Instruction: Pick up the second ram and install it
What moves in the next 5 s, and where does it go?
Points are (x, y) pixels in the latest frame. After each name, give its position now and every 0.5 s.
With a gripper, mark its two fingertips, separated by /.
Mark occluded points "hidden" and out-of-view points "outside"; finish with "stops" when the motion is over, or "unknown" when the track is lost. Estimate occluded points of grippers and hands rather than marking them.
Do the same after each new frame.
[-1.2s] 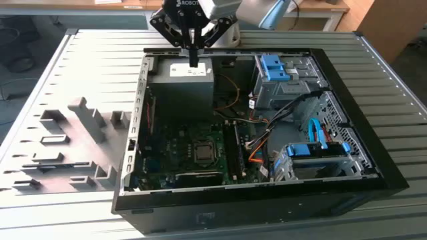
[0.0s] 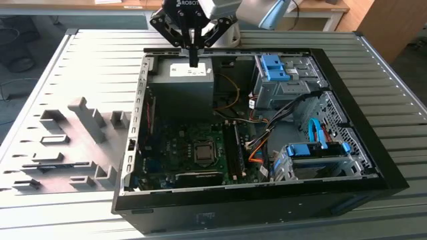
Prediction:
gripper: (194, 65)/(194, 65) (187, 65)/(187, 65) (175, 66)/(175, 66) (163, 66)/(163, 66) (151, 66)/(151, 66) (139, 67)/(139, 67) (130, 67)/(130, 67) (118, 68)/(118, 68) (105, 68)/(105, 68) (94, 69)/(94, 69) (87, 69)/(87, 69)

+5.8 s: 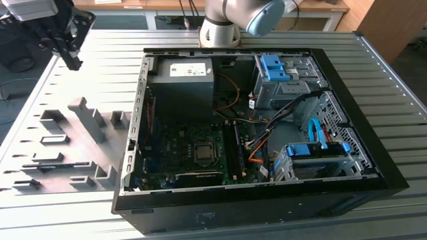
gripper: (75, 70)/(75, 70) (66, 70)/(66, 70) (57, 71)/(57, 71) (48, 71)/(48, 71) (39, 72)/(39, 72) (39, 73)/(39, 73) (38, 77)/(37, 77) (37, 81)/(37, 81) (34, 91)/(34, 91) (34, 99)/(34, 99) (35, 106)/(35, 106)

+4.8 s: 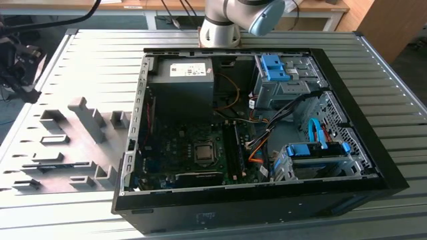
gripper: (35, 103)/(34, 103) (36, 110)/(36, 110) (36, 117)/(36, 117) (36, 126)/(35, 126) (35, 131)/(35, 131) (36, 136)/(36, 136) (39, 139)/(39, 139) (42, 143)/(41, 143) (44, 146)/(44, 146) (46, 150)/(46, 150) (49, 152)/(49, 152)

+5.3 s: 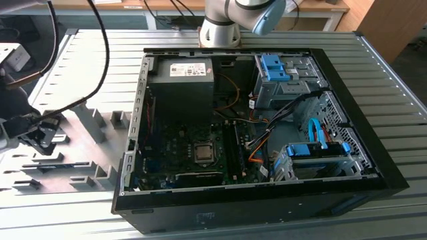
gripper: (50, 154)/(50, 154) (53, 157)/(53, 157) (55, 159)/(55, 159) stops

